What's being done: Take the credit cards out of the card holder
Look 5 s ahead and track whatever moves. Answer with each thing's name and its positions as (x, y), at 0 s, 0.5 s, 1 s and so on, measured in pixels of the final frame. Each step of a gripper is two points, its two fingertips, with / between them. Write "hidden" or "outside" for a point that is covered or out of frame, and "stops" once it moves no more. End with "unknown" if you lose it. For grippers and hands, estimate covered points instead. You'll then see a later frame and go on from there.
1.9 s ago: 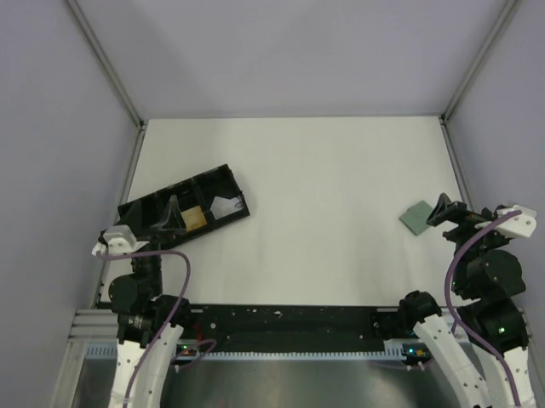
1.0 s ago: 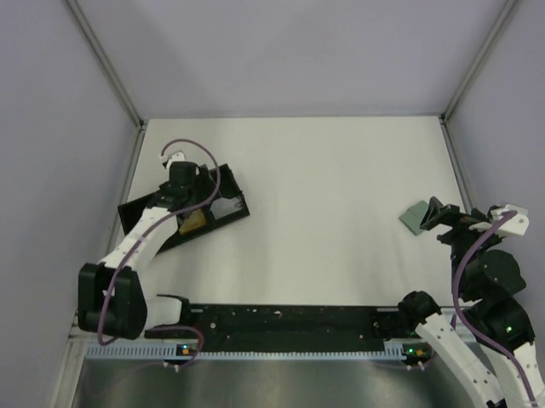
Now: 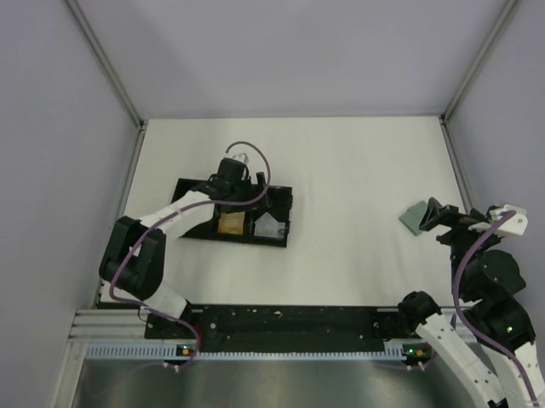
black three-compartment tray: (232, 212) (239, 212) (241, 202) stops
green card holder: (419, 218) (419, 218) (419, 218) hidden (419, 218) (419, 218) (419, 218) (418, 214) (384, 214) (327, 232) (308, 237)
robot's left gripper: (245, 207)/(269, 203) (255, 197)/(278, 187) (254, 176)/(276, 164) (241, 157)/(266, 146) (183, 175)/(216, 174) (174, 186)/(207, 185) (175, 186)/(208, 186) (176, 186)/(210, 187) (211, 190)/(240, 195) (258, 224)/(281, 228) (274, 237)/(295, 236)
robot's right gripper: (433, 197)/(471, 207) (431, 197)/(470, 207) (428, 197)/(467, 205) (381, 196)/(416, 195) (388, 196)/(419, 207) (414, 213)/(434, 234) (413, 213)/(422, 233) (414, 223)/(416, 229) (388, 225)/(388, 225) (334, 240)/(334, 240) (314, 249)/(314, 249)

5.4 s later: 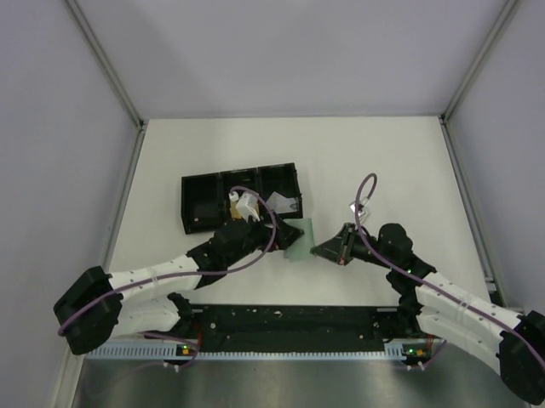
green card holder: (299, 240) (300, 242) (301, 247) (304, 246) (309, 245) (310, 245) (310, 245) (312, 246) (314, 247) (313, 250) (310, 256)
robot's left gripper: (284, 232)/(302, 231) (296, 234)/(297, 234) (298, 239)/(299, 239) (294, 235)/(302, 238) (291, 225)/(312, 232) (291, 236)/(309, 242) (298, 238)/(312, 243) (301, 241)/(310, 245) (303, 241)/(303, 241) (270, 246)/(270, 246) (283, 245)/(300, 249)
robot's right gripper: (311, 250)/(311, 250) (310, 252)/(314, 251) (308, 244)/(312, 242) (310, 244)/(310, 244) (315, 237)/(315, 237) (318, 242)/(318, 242) (318, 243)/(318, 243) (320, 245)/(320, 245) (321, 244)/(321, 244) (322, 247)/(322, 247) (317, 254)/(317, 254)

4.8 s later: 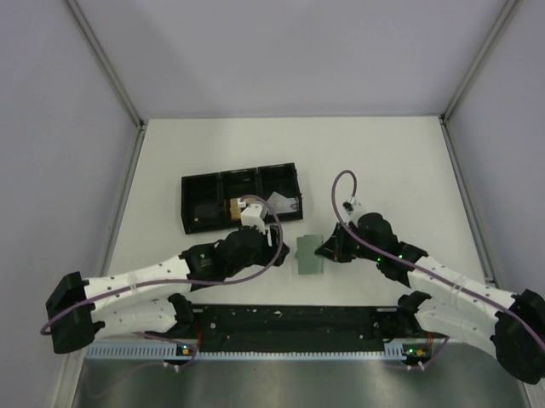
green card holder: (310, 254) (310, 259) (312, 259) (323, 258) (323, 259) (324, 259) (326, 256) (332, 251) (336, 249) stops
robot's left gripper: (269, 246)/(288, 249) (305, 252)/(313, 253) (301, 249)/(303, 248) (295, 254)/(296, 254) (294, 259)/(294, 259) (294, 259)/(295, 259) (294, 260)/(294, 259) (294, 260)/(294, 259) (293, 251)/(301, 251) (298, 249)/(317, 248) (314, 251)/(321, 251)
robot's right gripper: (317, 252)/(317, 252) (316, 256)/(317, 256) (319, 256)/(320, 256) (324, 252)/(337, 250) (310, 257)/(336, 248) (311, 263)/(337, 250) (315, 258)/(340, 246) (334, 241)/(354, 235) (359, 235)/(372, 233) (333, 240)/(360, 235) (332, 240)/(360, 235)

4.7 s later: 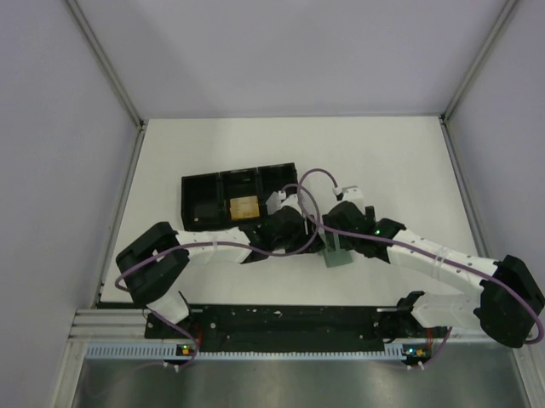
green card holder: (336, 249) (336, 249) (322, 253) (319, 252) (316, 250) (315, 252) (311, 254) (306, 255) stops
gold credit card with black stripe: hidden hidden hidden hidden hidden (306, 254) (302, 255) (296, 257) stops
robot's left gripper: (309, 246)/(324, 246) (316, 252)/(316, 252) (304, 254)/(304, 254) (302, 251)/(302, 251) (297, 253)/(297, 253) (287, 255)/(287, 255) (277, 260)/(277, 260) (262, 260)/(269, 260) (281, 245)/(282, 245) (305, 244)/(305, 244) (308, 246)/(308, 246)
robot's right gripper: (332, 240)/(360, 235) (329, 242)/(357, 235) (314, 258)/(341, 246) (309, 256)/(336, 244) (318, 245)/(346, 236) (332, 239)/(361, 234) (333, 249)/(360, 244) (329, 251)/(356, 245) (328, 251)/(354, 246) (325, 241)/(351, 237) (316, 242)/(322, 241)

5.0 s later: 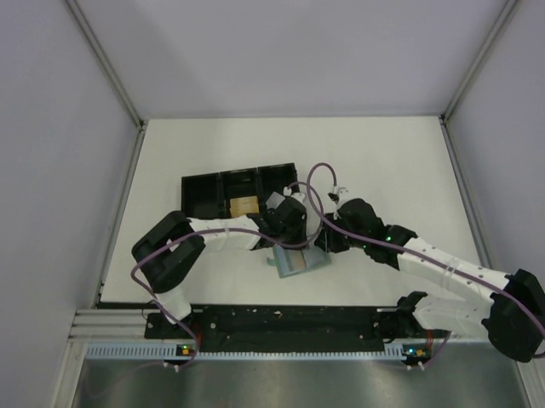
robot's left gripper: (308, 246)/(308, 246) (299, 238)/(301, 238) (283, 253)/(294, 252) (285, 252)/(297, 251) (282, 255)/(297, 253) (285, 255)/(298, 252) (289, 256)/(294, 255) (288, 257)/(293, 256) (273, 257)/(282, 255) (268, 258)/(274, 257) (270, 258)/(273, 257)
robot's right gripper: (316, 243)/(320, 242) (315, 256)/(317, 256) (315, 258)/(317, 258) (315, 259)/(316, 259) (315, 259)/(316, 259) (314, 260)/(315, 260) (311, 264)/(313, 264) (306, 264)/(311, 264) (293, 259)/(313, 252) (292, 267)/(313, 256) (299, 263)/(312, 256)

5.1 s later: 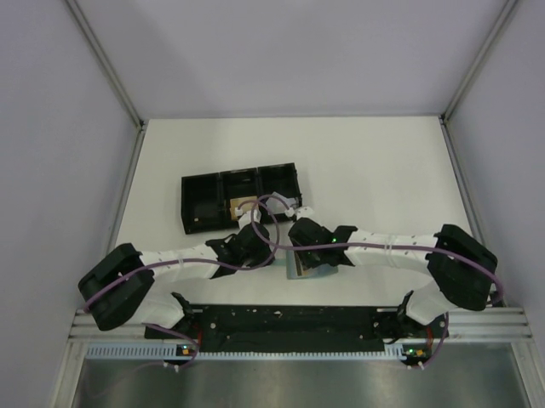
robot's left gripper: (270, 258)/(273, 257) (270, 258)/(273, 257) (270, 258)/(273, 257) (266, 259)/(271, 258) (292, 241)/(297, 241) (312, 243)/(314, 243) (300, 242)/(303, 242) (290, 254)/(292, 254) stops
robot's right gripper: (304, 261)/(313, 256) (318, 253)/(329, 248) (336, 251)/(347, 247) (338, 256)/(349, 252) (337, 252)/(342, 250) (330, 244)/(332, 243) (313, 252)/(316, 252) (309, 255)/(313, 255) (305, 258)/(308, 258) (306, 258)/(306, 258) (310, 257)/(310, 257)

